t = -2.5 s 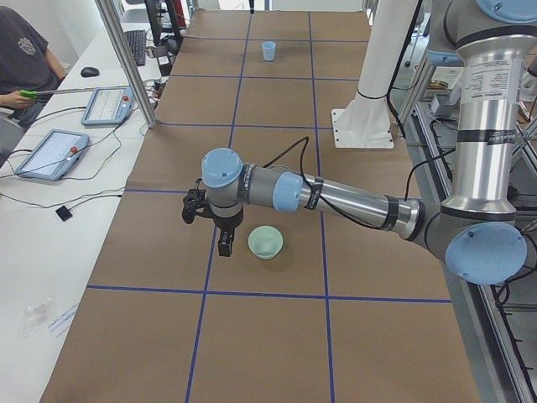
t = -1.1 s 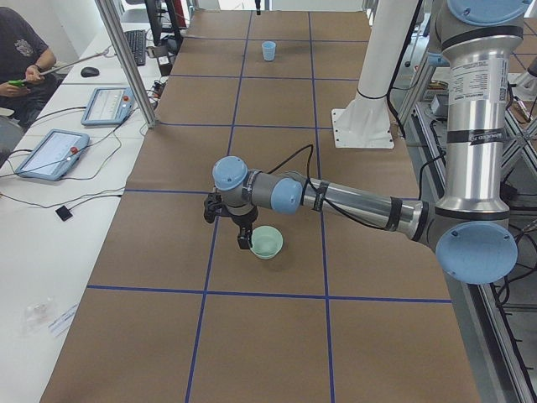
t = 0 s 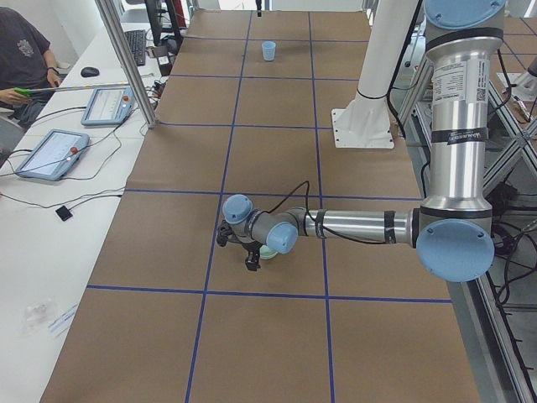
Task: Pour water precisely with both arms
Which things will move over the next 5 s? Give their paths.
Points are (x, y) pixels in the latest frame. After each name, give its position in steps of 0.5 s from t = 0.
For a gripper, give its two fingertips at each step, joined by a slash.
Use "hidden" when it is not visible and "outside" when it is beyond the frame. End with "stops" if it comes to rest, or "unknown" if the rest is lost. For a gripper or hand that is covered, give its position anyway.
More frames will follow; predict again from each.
light green bowl: (265, 243) hidden hidden hidden hidden (257, 117) stops
robot's left gripper: (257, 266)/(263, 243) (261, 265)/(265, 248) (257, 242)/(258, 241) (240, 168)/(240, 168) (257, 129)/(257, 128) (262, 125)/(261, 125) (263, 126)/(263, 126) (263, 127)/(262, 126) (260, 127)/(257, 115) (265, 131)/(261, 114) (266, 135)/(262, 118)
robot's right gripper: (260, 16)/(259, 10) (261, 17)/(260, 11) (261, 18)/(260, 11) (260, 18)/(259, 11) (260, 17)/(259, 11) (260, 17)/(259, 11) (260, 17)/(259, 11) (260, 17)/(259, 11) (260, 20)/(258, 14) (265, 27)/(260, 22) (275, 35)/(267, 30)

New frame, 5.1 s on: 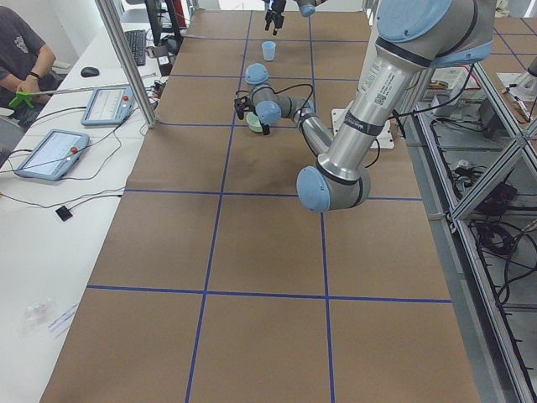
light blue cup: (268, 51) (268, 51) (268, 51) (268, 51) (268, 51) (268, 51) (268, 51) (268, 51) (268, 51) (261, 54) (253, 57)
robot's right gripper: (275, 35)/(268, 31) (277, 36)/(269, 31) (277, 40)/(269, 35) (276, 46)/(268, 41) (276, 48)/(267, 42) (275, 50)/(266, 44) (273, 53)/(264, 47) (273, 53)/(264, 47) (271, 53)/(263, 47) (271, 54)/(263, 48) (265, 55)/(259, 51)

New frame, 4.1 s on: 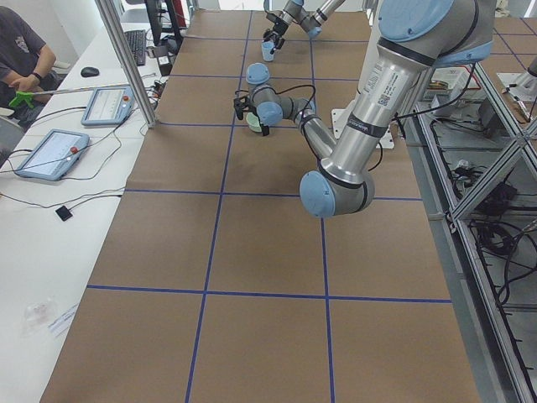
light blue cup: (268, 51) (259, 54) (251, 57) (243, 60) (250, 70) (258, 81) (264, 89) (265, 92) (264, 97) (261, 98) (259, 99)
robot's left gripper: (265, 135)/(261, 118) (265, 135)/(260, 118) (264, 131)/(260, 114) (266, 129)/(262, 110) (261, 138)/(258, 119) (254, 163)/(255, 144) (253, 176)/(255, 157) stops
robot's right gripper: (271, 53)/(263, 47) (270, 54)/(263, 48) (262, 57)/(256, 52) (245, 63)/(239, 58) (251, 73)/(245, 67) (262, 89)/(255, 82) (270, 96)/(262, 88) (271, 101)/(262, 91) (270, 104)/(261, 94) (267, 102)/(258, 92) (265, 103)/(256, 93)

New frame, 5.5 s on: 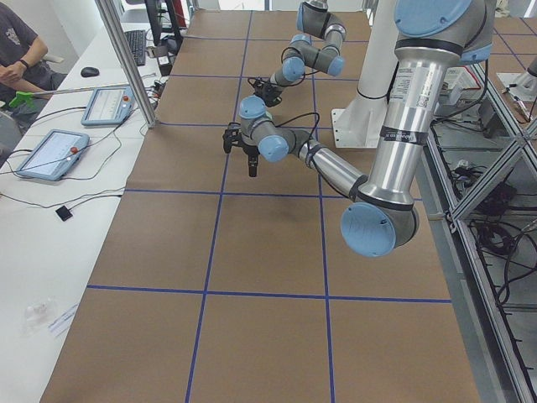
light blue cup: (256, 100) (257, 102) (258, 103) (258, 103) (259, 99) (259, 90) (260, 80) (258, 66) (255, 51) stops
robot's right gripper: (265, 103)/(256, 93) (268, 101)/(258, 92) (268, 100)/(258, 91) (268, 100)/(258, 91) (267, 101)/(258, 92) (266, 100)/(258, 89) (265, 89)/(258, 77) (260, 69)/(255, 59) (258, 55)/(253, 47) (257, 52)/(253, 46) (255, 49)/(252, 43)

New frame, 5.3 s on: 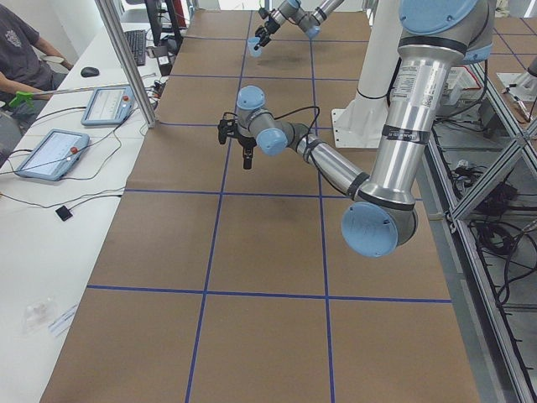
robot's right gripper: (255, 49)/(252, 43) (256, 49)/(254, 44) (258, 48)/(256, 43) (261, 49)/(259, 44) (263, 50)/(260, 44) (265, 51)/(262, 44) (266, 51)/(263, 43) (269, 49)/(265, 42) (277, 45)/(272, 38) (282, 40)/(277, 34) (272, 33)/(269, 28)

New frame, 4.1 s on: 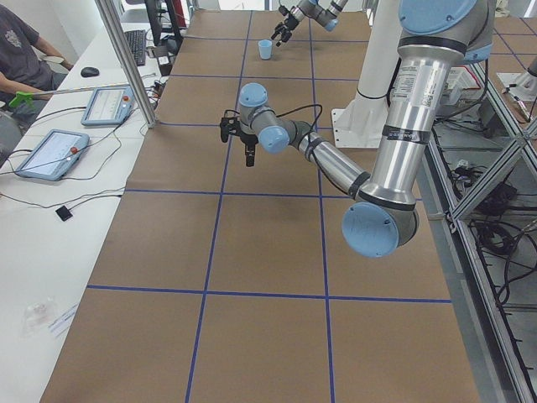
robot's left gripper: (249, 166)/(249, 146) (249, 167)/(249, 147) (249, 168)/(249, 148) (248, 173)/(248, 153) (243, 175)/(244, 156) (252, 142)/(253, 125) (261, 135)/(262, 120) (263, 132)/(263, 118) (261, 132)/(262, 121) (261, 131)/(261, 126) (253, 125)/(253, 125)
robot's right gripper: (279, 43)/(274, 37) (281, 39)/(276, 33) (269, 30)/(266, 26) (252, 23)/(251, 18) (246, 12)/(245, 6) (252, 8)/(249, 1) (257, 7)/(253, 0) stops

